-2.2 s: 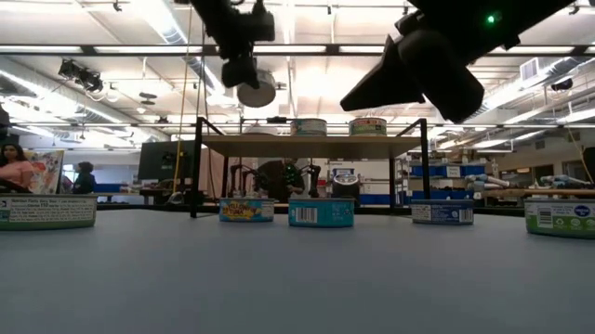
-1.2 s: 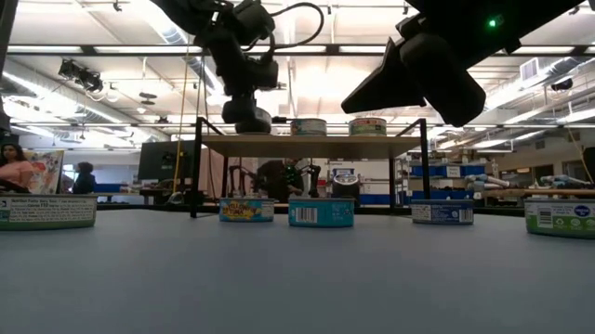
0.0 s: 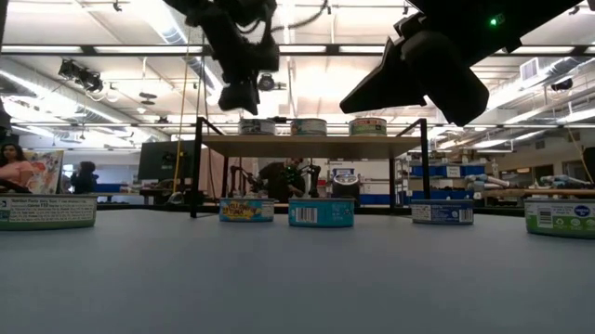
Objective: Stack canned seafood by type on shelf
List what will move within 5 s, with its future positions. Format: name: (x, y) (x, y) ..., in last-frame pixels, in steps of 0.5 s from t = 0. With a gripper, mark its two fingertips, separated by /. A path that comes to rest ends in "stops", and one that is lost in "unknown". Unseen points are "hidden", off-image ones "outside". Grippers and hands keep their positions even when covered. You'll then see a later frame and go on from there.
robot's left gripper: (257, 105)/(256, 116) (276, 80)/(276, 81) (311, 62)/(311, 62) (300, 67)/(300, 67) (243, 75)/(243, 74) (92, 90)/(92, 90) outside outside (52, 158)/(36, 160) (41, 199)/(23, 208) (43, 207)/(39, 209)
robot's right gripper: (345, 109)/(345, 109) (337, 107)/(337, 107) (335, 110)/(335, 110) (335, 130)/(335, 129) stops

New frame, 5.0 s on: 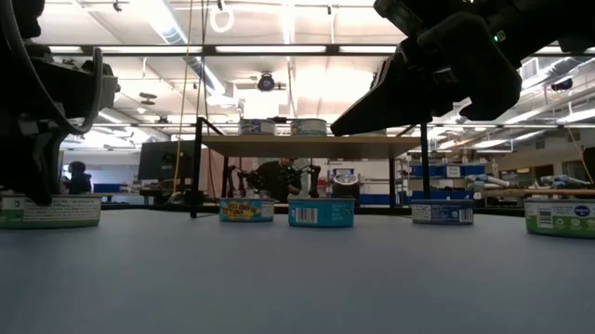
green and white can: (48, 211) (80, 199) (167, 189) (212, 194) (214, 216) (215, 216) (222, 215) (234, 208) (249, 196) (254, 190) (246, 199)
robot's left gripper: (43, 207)/(39, 209) (67, 179)/(67, 179) (168, 150)/(168, 150) (231, 133)/(231, 133) (186, 155)/(176, 155) (186, 171)/(161, 182) (191, 205)/(167, 220) (201, 190)/(201, 190) (254, 149)/(254, 149) (268, 144)/(268, 144) (271, 136)/(271, 136)
robot's right gripper: (335, 131)/(335, 131) (335, 130)/(335, 130) (326, 107)/(324, 105) (290, 136)/(290, 124) (272, 157)/(275, 138) (272, 157)/(275, 138) (272, 156)/(274, 137) (276, 162)/(276, 140) (296, 184)/(292, 146) (269, 198)/(275, 161) (265, 184)/(267, 174)

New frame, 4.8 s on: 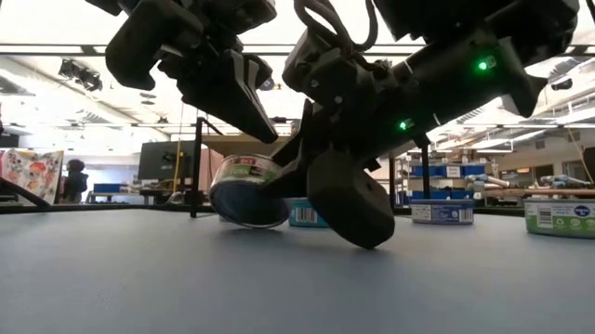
green and white can: (249, 191) (242, 212) (242, 212) (252, 208) (262, 204) (273, 199) (283, 193) (293, 188) (296, 183) (312, 139) (331, 86)
robot's left gripper: (272, 138)/(272, 138) (254, 124)/(254, 124) (235, 188)/(228, 196) (233, 211)/(226, 219) (244, 203)/(244, 203) (269, 178)/(269, 178) (291, 162)/(291, 162) (299, 152)/(298, 151) (295, 112)/(286, 104) (270, 70)/(262, 51) (254, 62)/(248, 42)
robot's right gripper: (264, 190)/(268, 169) (268, 177)/(269, 175) (284, 154)/(285, 148) (288, 157)/(289, 148) (297, 163)/(299, 147) (313, 206)/(312, 163) (303, 208)/(302, 166) (302, 196)/(301, 175) (304, 191)/(303, 169) (302, 178)/(300, 155) (331, 95)/(329, 78)

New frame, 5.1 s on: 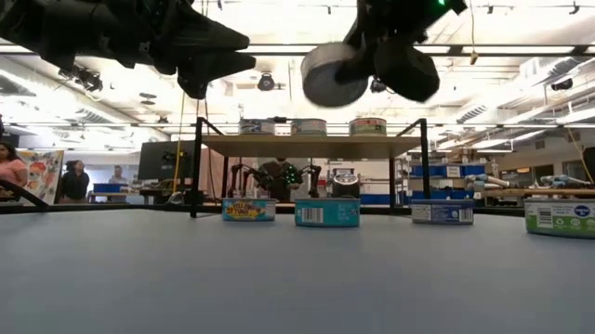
green and white can: (335, 75) (350, 95) (359, 107) (365, 116) (370, 120) (371, 125) (373, 127) (374, 128) (374, 128) (374, 128) hidden
robot's left gripper: (254, 61)/(249, 42) (255, 57)/(251, 38) (256, 52)/(252, 33) (257, 49)/(252, 29) (257, 49)/(252, 30) (257, 50)/(252, 29) (256, 48)/(251, 27) (256, 50)/(251, 29) (254, 63)/(248, 45) (252, 74)/(249, 67) (245, 76)/(244, 76)
robot's right gripper: (338, 82)/(336, 66) (352, 94)/(350, 81) (358, 112)/(356, 101) (366, 120)/(365, 109) (369, 125)/(368, 114) (370, 129)/(368, 109) (366, 127)/(367, 110) (370, 104)/(374, 90) (379, 95)/(380, 94) (367, 135)/(367, 135) (335, 173)/(335, 173)

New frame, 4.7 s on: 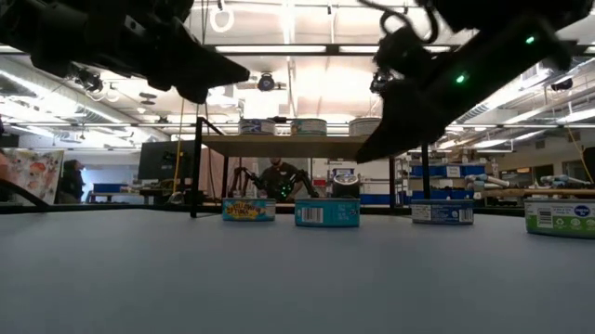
robot's left gripper: (248, 75)/(247, 74) (244, 80)/(243, 80) (246, 91)/(246, 91) (248, 90)/(248, 90) (245, 91)/(245, 91) (243, 89)/(243, 89) stops
robot's right gripper: (357, 160)/(357, 159) (330, 190)/(330, 190) (332, 202)/(332, 202) (324, 181)/(324, 181) (342, 192)/(342, 192) (342, 192)/(342, 192) (342, 192)/(342, 192) (342, 193)/(342, 192) (343, 192)/(343, 192) (346, 194)/(346, 194) (349, 179)/(349, 179)

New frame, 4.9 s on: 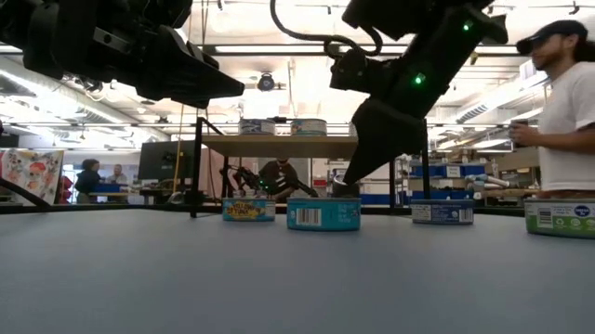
teal can: (324, 214) (324, 214) (324, 214) (311, 214) (296, 214) (295, 214) (297, 212) (304, 205) (314, 193) (325, 180) (330, 174)
robot's left gripper: (241, 87)/(240, 87) (234, 96)/(234, 96) (234, 104)/(234, 104) (251, 146)/(250, 146) (289, 176)/(282, 185) (284, 205)/(276, 218) (292, 203)/(291, 204) (309, 186)/(309, 186) (327, 163)/(327, 163) (342, 141)/(342, 141) (344, 135)/(344, 135)
robot's right gripper: (348, 182)/(348, 181) (364, 186)/(364, 186) (369, 190)/(369, 190) (357, 205)/(357, 205) (341, 198)/(341, 198) (340, 198)/(340, 198) (341, 193)/(341, 192) (364, 174)/(360, 165) (368, 180)/(357, 146) (357, 186)/(351, 143) (347, 180)/(343, 156)

